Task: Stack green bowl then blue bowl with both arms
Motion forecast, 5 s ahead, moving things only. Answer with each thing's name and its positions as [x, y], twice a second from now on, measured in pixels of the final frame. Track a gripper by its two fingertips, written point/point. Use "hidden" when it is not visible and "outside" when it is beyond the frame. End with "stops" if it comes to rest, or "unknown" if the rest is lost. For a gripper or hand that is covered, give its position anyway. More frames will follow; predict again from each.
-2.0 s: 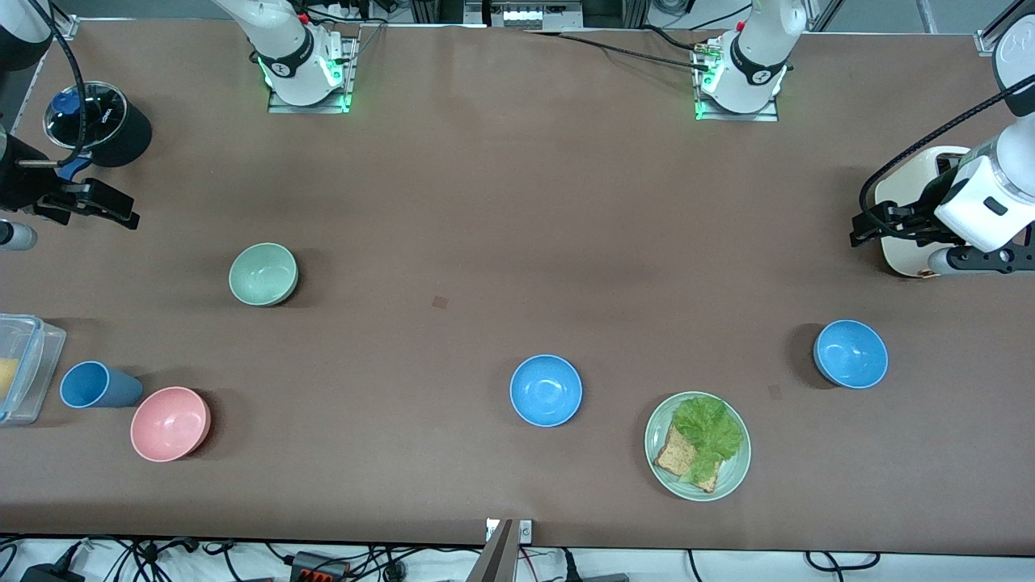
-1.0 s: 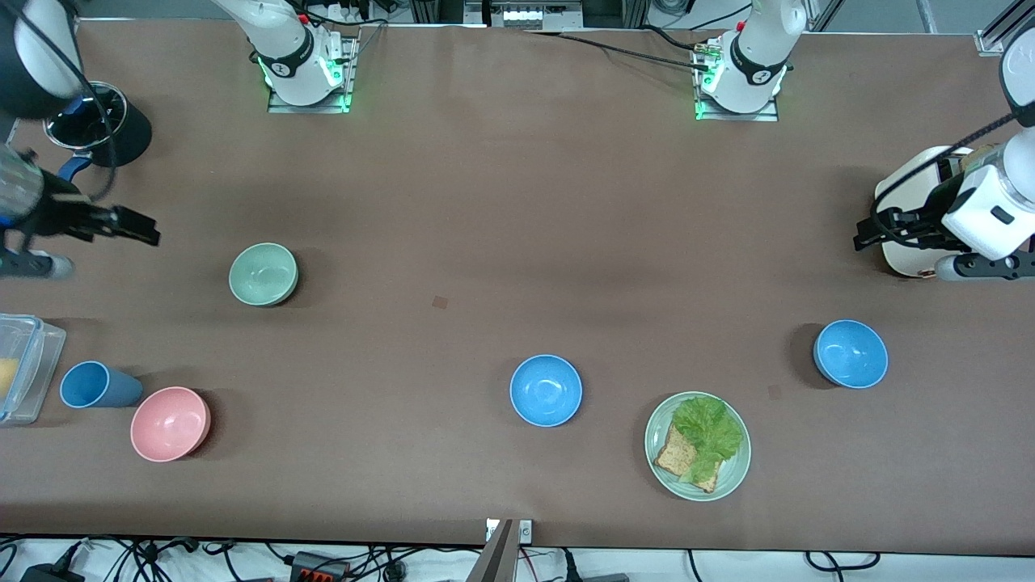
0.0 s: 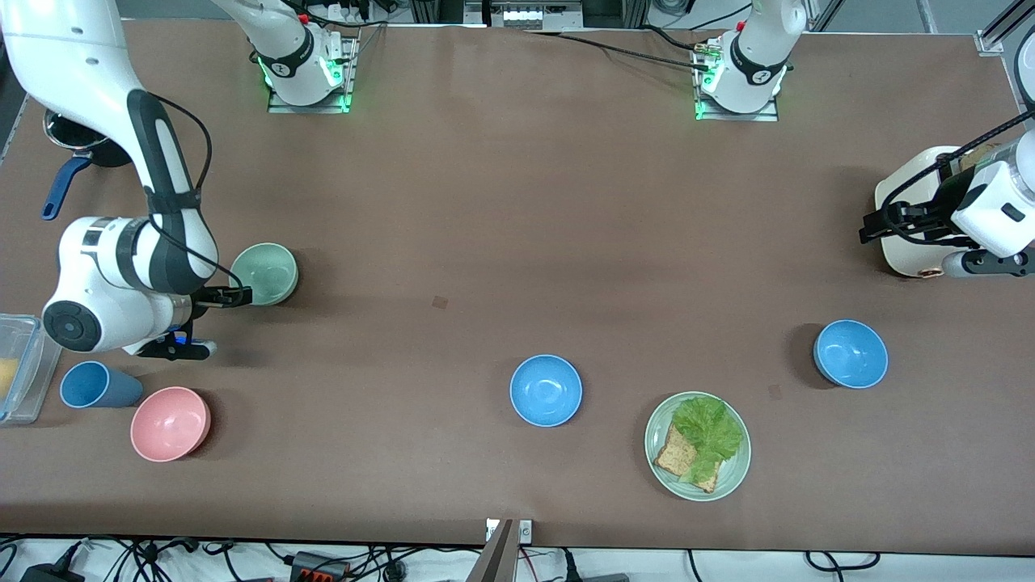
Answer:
green bowl: [264, 273] [264, 273] [278, 273] [347, 269] [473, 252] [525, 246] stops
robot's left gripper: [864, 238]/[922, 236] [862, 236]/[922, 234] [858, 225]/[917, 224] [841, 217]/[900, 218] [857, 242]/[912, 246] [866, 294]/[915, 294] [867, 329]/[914, 331] [868, 349]/[912, 353] [871, 356]/[906, 359] [872, 357]/[904, 361] [872, 357]/[893, 359]
robot's right gripper: [201, 287]/[246, 290] [219, 271]/[249, 274] [237, 269]/[239, 270] [310, 271]/[312, 271] [451, 245]/[453, 245] [497, 242]/[499, 242] [494, 247]/[514, 250] [395, 270]/[445, 276] [281, 292]/[332, 304] [133, 290]/[186, 303] [45, 267]/[102, 276]

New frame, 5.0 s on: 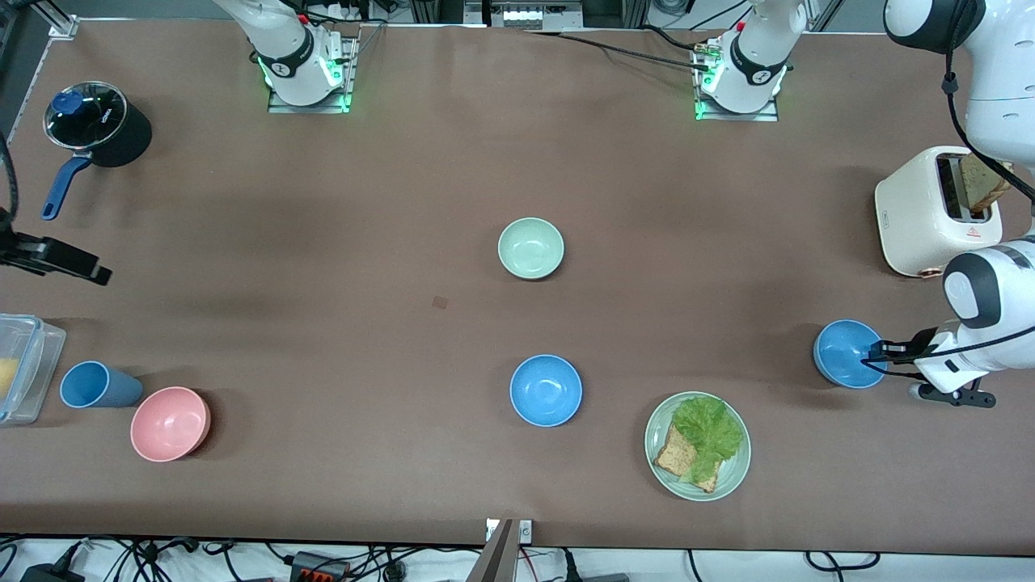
blue bowl: [851, 354] [852, 354] [827, 346] [783, 331] [693, 312] [591, 293] [546, 276] [532, 252] stops
robot's left gripper: [871, 357]/[894, 360] [878, 359]/[881, 360] [853, 353]/[855, 354] [820, 338]/[823, 339] [721, 311]/[723, 311] [620, 290]/[622, 290] [574, 268]/[576, 268] [560, 247]/[563, 247] [559, 237]/[561, 237] [562, 238]/[564, 238] [556, 240]/[572, 237]
robot's right gripper: [50, 269]/[107, 278] [36, 241]/[101, 248] [68, 234]/[128, 240] [52, 238]/[114, 245] [54, 238]/[115, 245] [55, 238]/[117, 244] [58, 238]/[120, 244] stops

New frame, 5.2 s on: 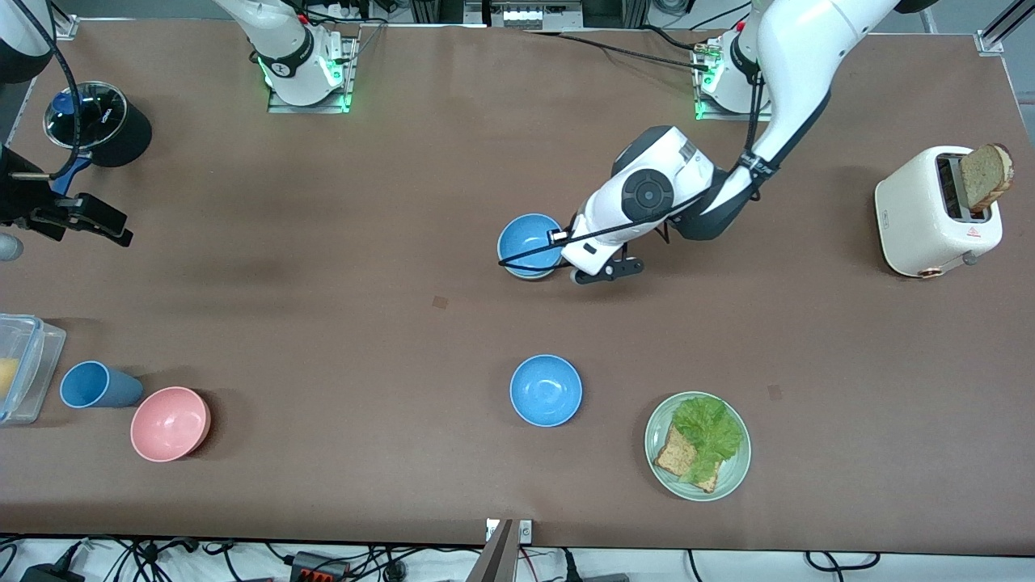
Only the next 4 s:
robot's left gripper: [561, 241]/[578, 238] [597, 258]/[631, 250] [654, 279]/[704, 272] [749, 289]/[800, 295] [811, 267]/[874, 270] [849, 251]/[914, 256] [839, 243]/[903, 250] stops

